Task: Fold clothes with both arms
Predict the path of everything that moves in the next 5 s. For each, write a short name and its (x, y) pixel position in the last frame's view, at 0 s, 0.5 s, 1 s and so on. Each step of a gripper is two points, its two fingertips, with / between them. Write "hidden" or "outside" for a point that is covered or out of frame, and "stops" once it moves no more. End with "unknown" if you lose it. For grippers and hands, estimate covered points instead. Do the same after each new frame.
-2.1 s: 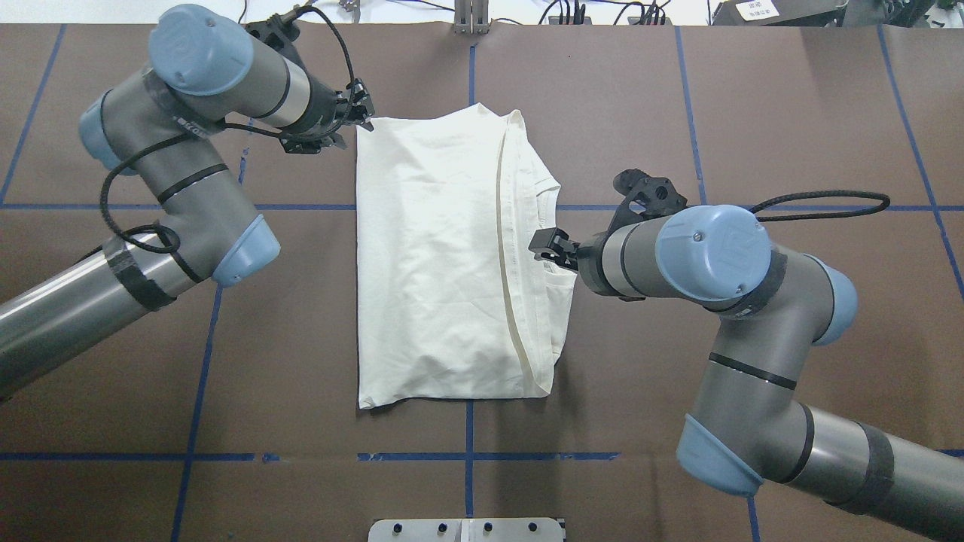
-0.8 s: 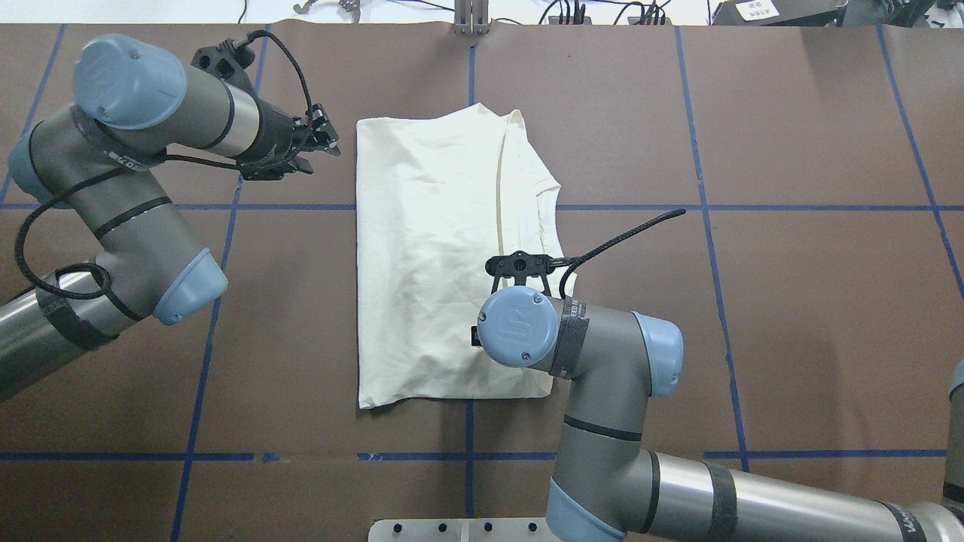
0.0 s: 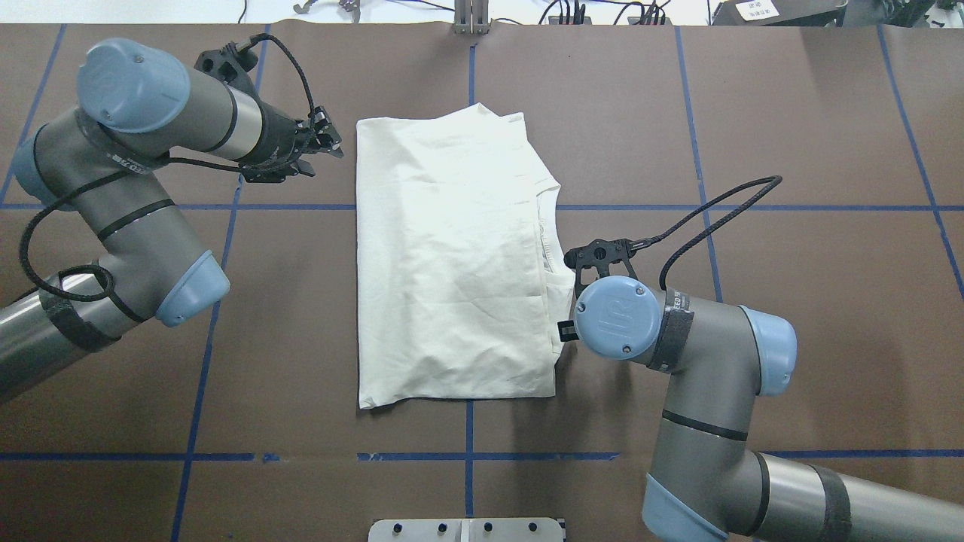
white T-shirt: (458, 259) (458, 259) (458, 259) (458, 259) (458, 259) (458, 259) (464, 271) (475, 293) (486, 316) stops
robot's left gripper: (314, 171)/(340, 154) (315, 170)/(341, 152) (315, 170)/(341, 152) (316, 169)/(342, 152) (318, 168)/(344, 150) (321, 171)/(347, 152) (338, 190)/(364, 171) (385, 312)/(411, 291) (375, 392)/(404, 370) (358, 449)/(407, 411) (360, 483)/(404, 452)
robot's right gripper: (580, 330)/(635, 321) (531, 329)/(580, 343) (522, 340)/(557, 362) (529, 344)/(562, 365) (541, 354)/(561, 366) (543, 362)/(547, 364) (546, 361)/(547, 362) (561, 411)/(562, 412) (569, 440)/(571, 441) stops

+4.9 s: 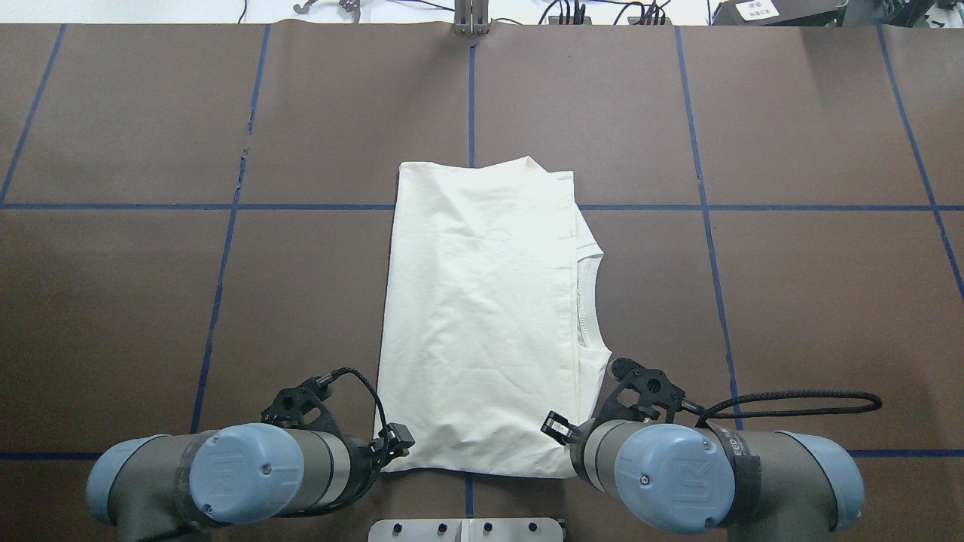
white T-shirt: (488, 321) (488, 321) (488, 322) (488, 334) (488, 345) (487, 342) (488, 295) (493, 274) (490, 266) stops
robot's left gripper: (359, 482)/(404, 449) (362, 480)/(400, 452) (370, 472)/(392, 457) (383, 460)/(384, 460) (383, 500)/(385, 499) (388, 417)/(389, 417) (384, 280)/(385, 279) (385, 222)/(386, 222) (381, 196)/(382, 196) (389, 187)/(390, 187) (373, 207)/(374, 207)
robot's right gripper: (572, 441)/(573, 442) (575, 442)/(576, 443) (575, 442)/(576, 443) (575, 443)/(576, 443) (573, 469)/(574, 469) (582, 423)/(583, 424) (578, 300)/(579, 301) (578, 239)/(579, 240) (573, 221)/(574, 222) stops

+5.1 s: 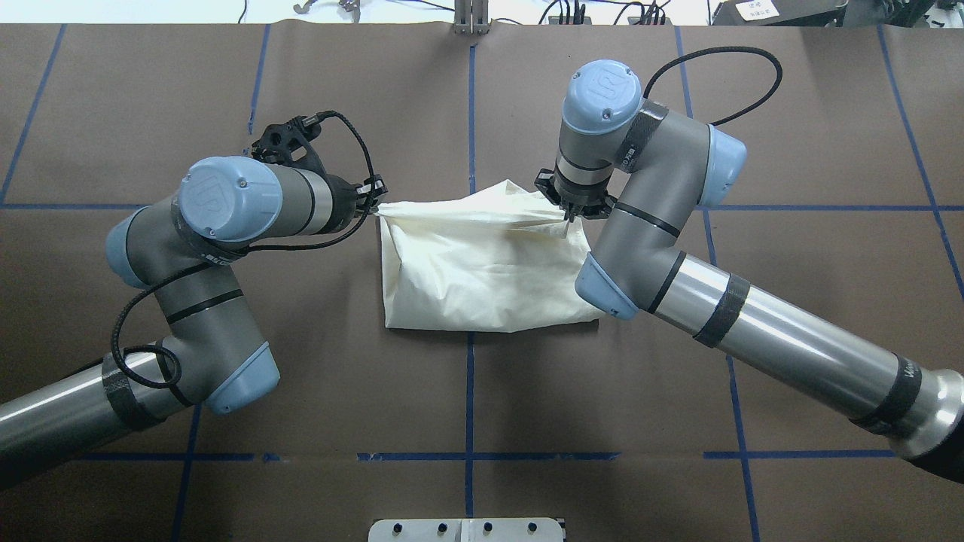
robot's left gripper: (372, 208)/(373, 207) (362, 202)/(377, 194) (390, 226)/(392, 225) (406, 252)/(406, 252) (406, 279)/(406, 279) (421, 293)/(422, 293) (439, 355)/(439, 355) (437, 388)/(437, 387) (456, 329)/(456, 328) (443, 324)/(443, 324) (425, 368)/(425, 368)
robot's right gripper: (570, 217)/(571, 218) (570, 217)/(571, 217) (569, 216)/(570, 216) (566, 214)/(567, 214) (563, 213)/(565, 213) (562, 212)/(563, 212) (562, 212)/(563, 212) (562, 202)/(572, 206) (585, 142)/(627, 163) (604, 136)/(656, 161) (606, 136)/(657, 161)

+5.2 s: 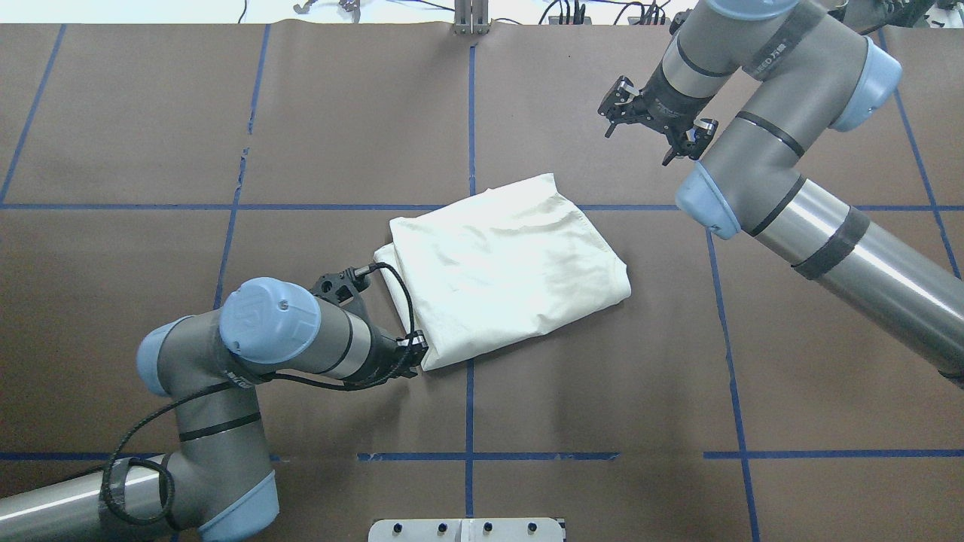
white T-shirt: (505, 271) (505, 271) (505, 271) (505, 271) (505, 271) (505, 271) (505, 271) (505, 271) (491, 273) (478, 277) (474, 282)
robot's left gripper: (410, 369)/(411, 369) (349, 320)/(350, 320) (378, 299)/(379, 298) (400, 292)/(412, 280) (402, 289)/(415, 274) (406, 289)/(419, 275) (410, 284)/(415, 279) (415, 275)/(415, 275) (402, 272)/(402, 272) (384, 286)/(384, 286) (371, 314)/(382, 302)
robot's right gripper: (614, 135)/(666, 160) (686, 128)/(741, 152) (708, 137)/(764, 159) (707, 139)/(763, 160) (700, 144)/(756, 164) (698, 145)/(754, 165) (697, 145)/(753, 165) (694, 149)/(749, 169) (690, 153)/(746, 173) (686, 152)/(742, 172) (682, 153)/(738, 173)

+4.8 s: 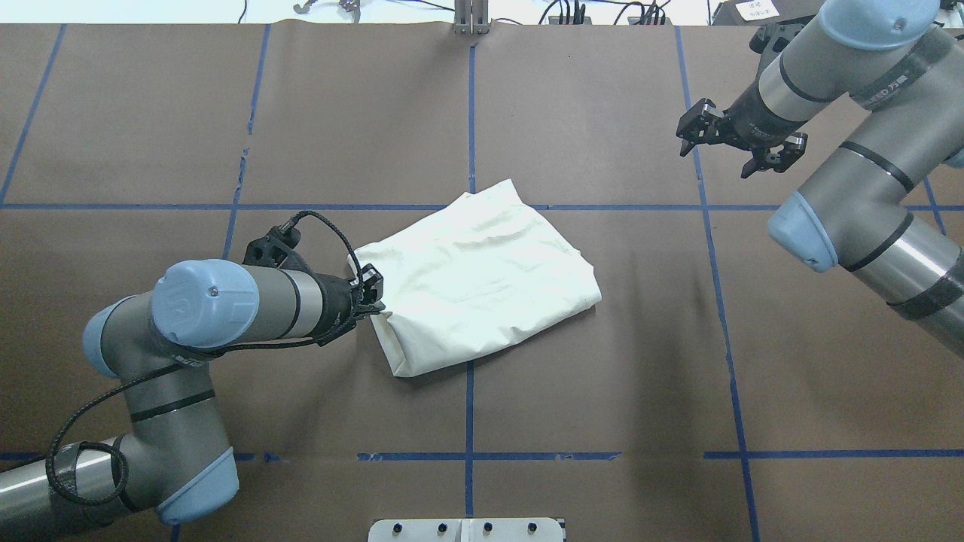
robot's left gripper: (379, 306)/(380, 305) (356, 310)/(381, 287) (378, 318)/(410, 286) (416, 325)/(416, 324) (413, 341)/(413, 341) (396, 376)/(396, 375) (337, 382)/(337, 382) (236, 272)/(236, 272) (64, 169)/(64, 169) outside outside
robot's right gripper: (684, 154)/(739, 173) (681, 152)/(737, 172) (679, 153)/(735, 172) (679, 154)/(735, 174) (677, 154)/(733, 174) (678, 156)/(734, 175) (700, 162)/(757, 182) (806, 195)/(869, 207) (932, 199)/outside outside outside

